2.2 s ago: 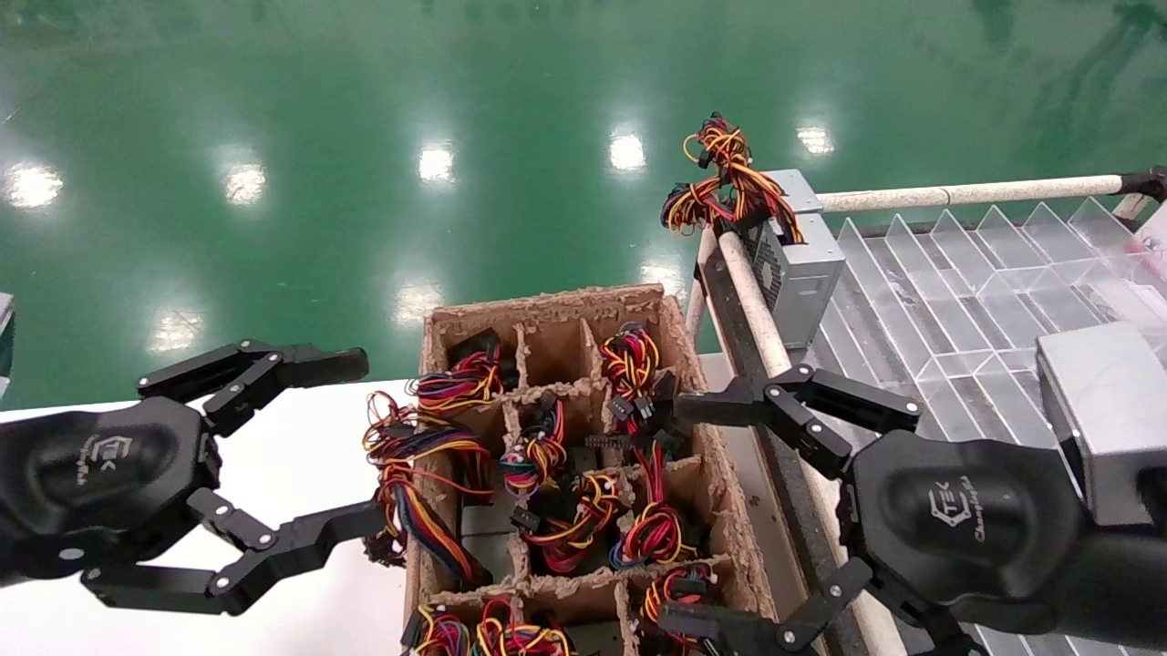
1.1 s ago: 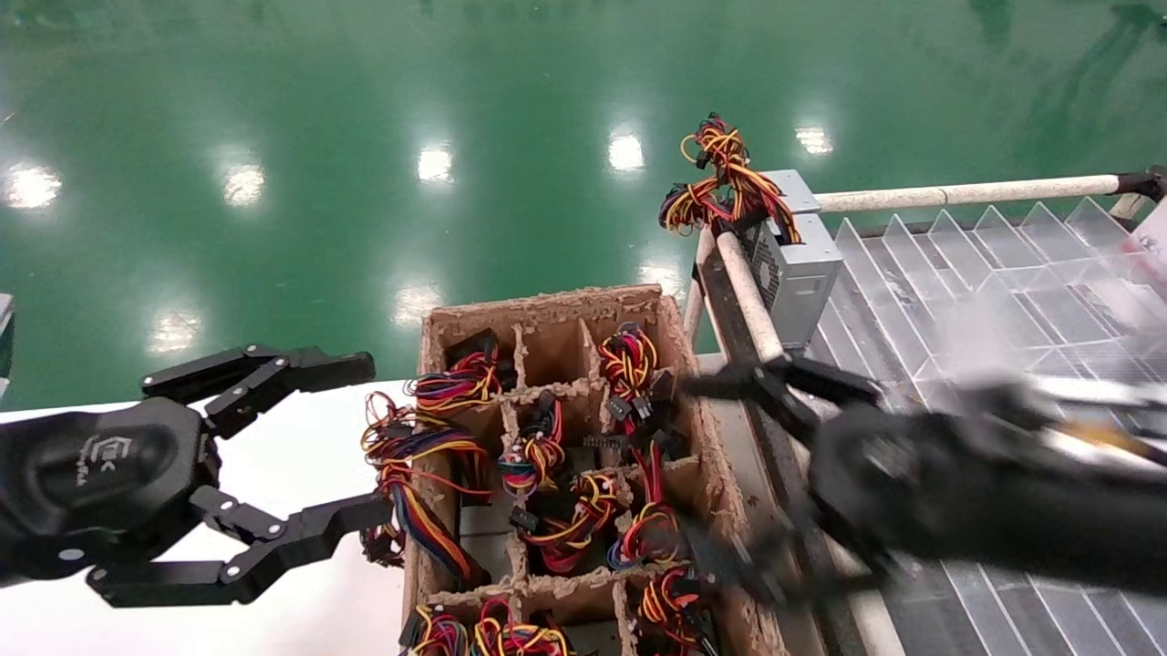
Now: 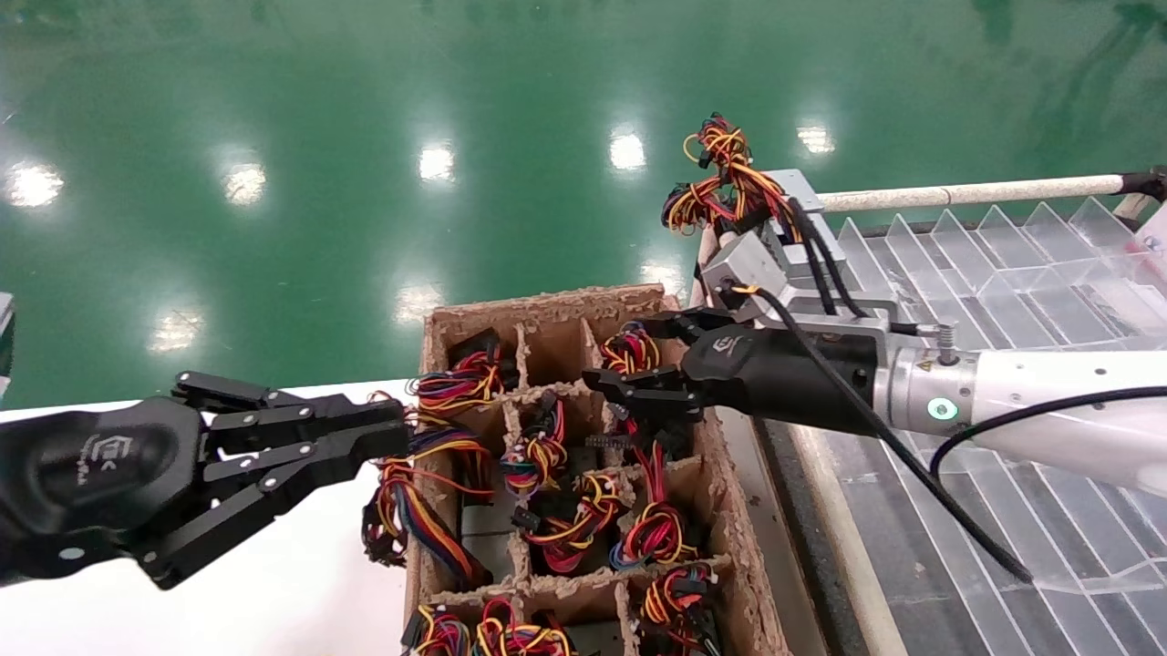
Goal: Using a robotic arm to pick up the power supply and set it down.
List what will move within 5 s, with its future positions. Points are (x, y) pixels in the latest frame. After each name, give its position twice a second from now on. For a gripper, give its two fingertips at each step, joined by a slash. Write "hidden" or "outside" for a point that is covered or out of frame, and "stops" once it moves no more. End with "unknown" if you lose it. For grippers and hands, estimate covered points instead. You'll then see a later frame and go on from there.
grey power supply with cable bundle: (634, 415) (634, 416) (637, 413) (654, 383) (675, 279) (753, 139) (877, 96) (922, 148) (892, 181) (866, 190) (856, 195)
robot's right gripper: (596, 400)/(633, 355) (607, 390)/(627, 365) (612, 377)/(619, 368) (628, 294)/(632, 284) (674, 137)/(675, 124) outside outside outside (901, 62)/(901, 53) (855, 77)/(855, 69) (839, 80)/(839, 72)

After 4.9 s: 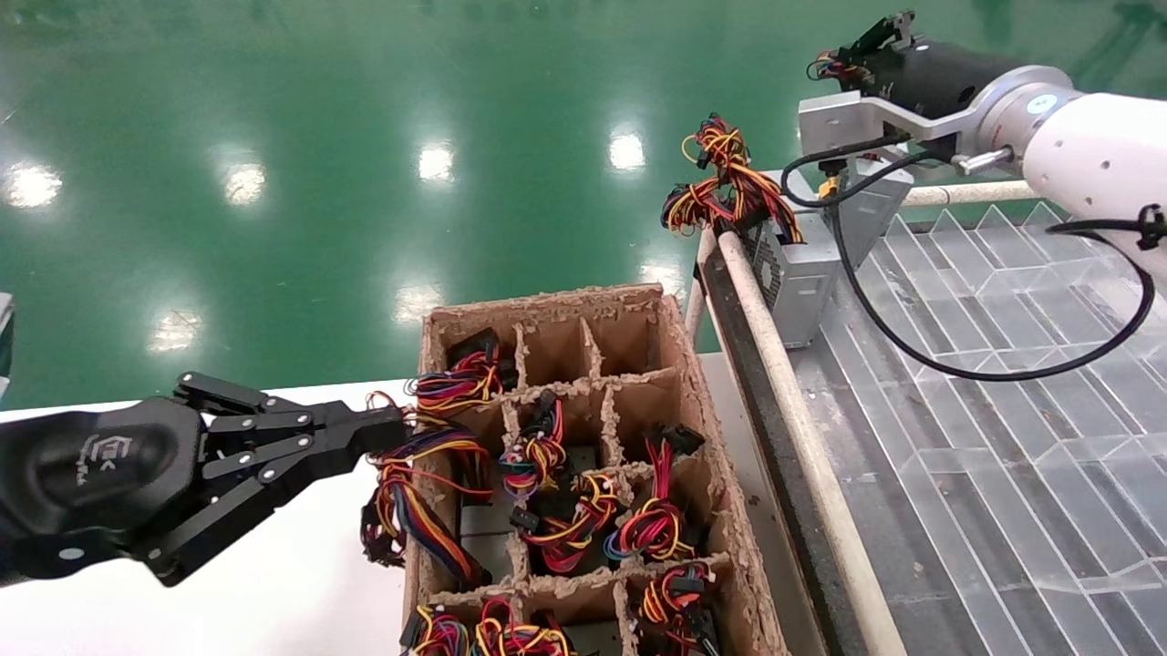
grey power supply with cable bundle: (857, 195) (850, 195) (842, 197) (835, 200) (828, 202) (823, 200) stops
robot's right gripper: (842, 80)/(842, 72) (849, 79)/(849, 71) (882, 72)/(882, 65) (848, 93)/(847, 86) (795, 128)/(795, 121) (768, 138)/(768, 128) (757, 135)/(756, 104) (753, 128)/(752, 64) (732, 182)/(741, 102) (690, 278)/(714, 198) (658, 364)/(687, 278)

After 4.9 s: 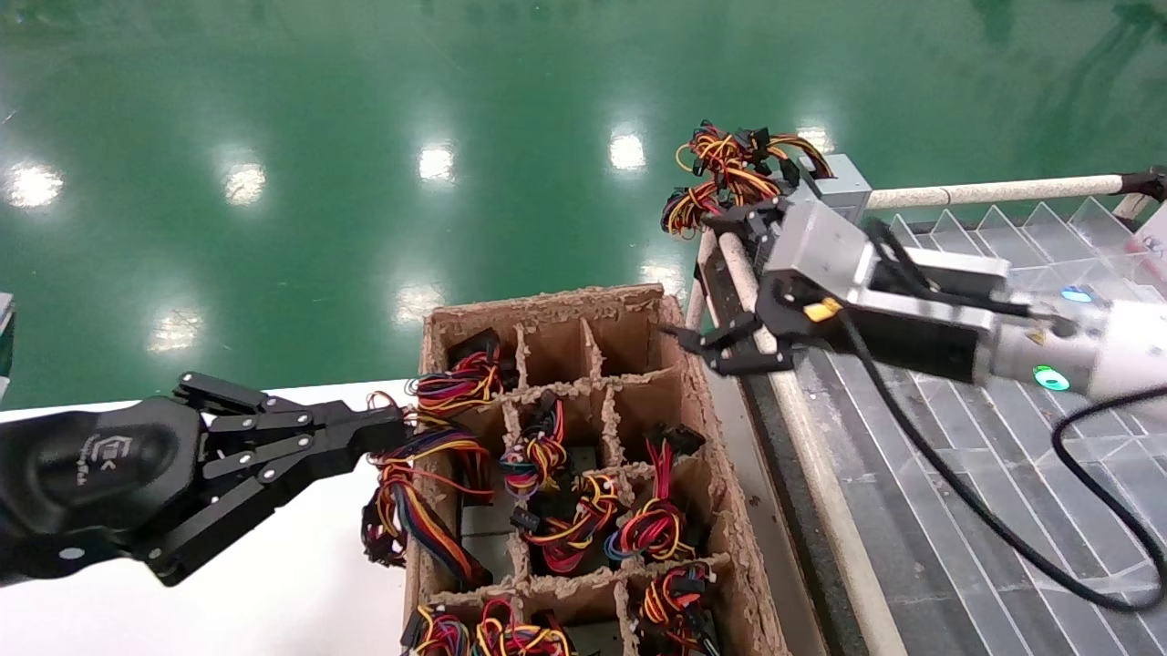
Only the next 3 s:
robot's left gripper: (405, 423)/(404, 416) (405, 432)/(402, 408) (400, 461)/(392, 384) (385, 494)/(373, 364) (378, 506)/(366, 358) stops
robot's right gripper: (663, 346)/(692, 262) (647, 457)/(673, 350) (678, 647)/(679, 472) outside/(681, 481) (679, 648)/(679, 472) stops

